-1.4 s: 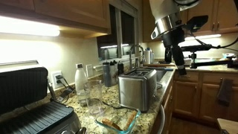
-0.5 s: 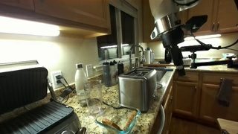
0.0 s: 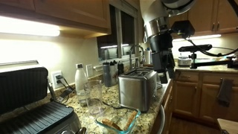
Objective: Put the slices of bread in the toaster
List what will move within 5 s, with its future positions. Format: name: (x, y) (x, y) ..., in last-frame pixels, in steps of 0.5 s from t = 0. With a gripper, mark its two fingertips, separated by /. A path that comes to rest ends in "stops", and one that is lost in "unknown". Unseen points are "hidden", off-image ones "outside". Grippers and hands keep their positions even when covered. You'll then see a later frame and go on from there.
gripper: (172, 78)/(165, 83) (164, 86)/(150, 93) (159, 91)/(142, 98) (155, 98)/(136, 106) (152, 105)/(132, 111) (147, 107)/(127, 113) (147, 113)/(127, 118) (148, 114)/(128, 118) (145, 112)/(126, 116) (140, 115)/(129, 117) (136, 116)/(130, 117)

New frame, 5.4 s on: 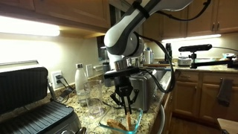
slice of bread: (129, 121) (127, 121) (127, 119) (129, 115) (132, 102) (136, 88) (140, 73) (142, 65) (143, 65) (143, 68) (142, 69)
gripper: (131, 114)/(128, 115) (129, 114)/(126, 115) (128, 110)/(125, 111) (130, 106)/(127, 107) (133, 94)/(130, 95) (137, 78)/(134, 79) (141, 66)/(138, 66) (144, 56)/(141, 56) (145, 56)/(142, 57) (144, 61)/(142, 62) (145, 63)/(143, 63)

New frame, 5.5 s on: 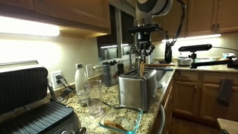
gripper: (145, 63)/(142, 63) (145, 63)/(143, 63) (146, 66)/(144, 66) (149, 67)/(141, 66) (151, 66)/(136, 65) (149, 67)/(133, 66) (148, 68)/(132, 69) (149, 68)/(132, 70) (154, 67)/(139, 71) (154, 70)/(142, 74) (148, 75)/(139, 80)

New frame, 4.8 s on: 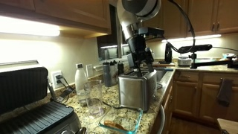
gripper: (151, 72)/(141, 77) (143, 79)/(135, 85) (138, 86)/(131, 93) (133, 96)/(127, 105) (130, 104)/(125, 114) (125, 105)/(119, 116) (121, 109)/(115, 120) (118, 112)/(112, 122) (118, 112)/(111, 123) (118, 115)/(113, 122) (118, 113)/(112, 122)

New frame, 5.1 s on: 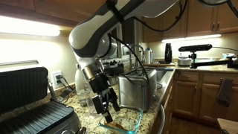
slice of bread: (115, 126) (115, 126) (115, 126) (119, 125) (119, 123) (119, 120) (118, 104) (117, 89) (121, 77) (127, 70) (128, 66)
gripper: (118, 112)/(111, 122) (118, 115)/(110, 125) (117, 118)/(111, 127) (116, 121)/(113, 124) (114, 119)/(113, 121) (115, 117)/(114, 118) (115, 100)/(113, 101) (114, 85)/(112, 86) (117, 70)/(115, 71) (124, 64)/(122, 64) (126, 60)/(124, 60)

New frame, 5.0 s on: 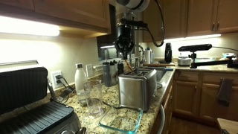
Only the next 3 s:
slice of bread: (128, 66) (128, 65) (130, 69) (131, 73) hidden hidden hidden
gripper: (126, 60)/(124, 60) (126, 59)/(124, 59) (129, 63)/(127, 63) (130, 67)/(128, 67) (133, 68)/(128, 67) (135, 66)/(124, 64) (136, 66)/(124, 63)

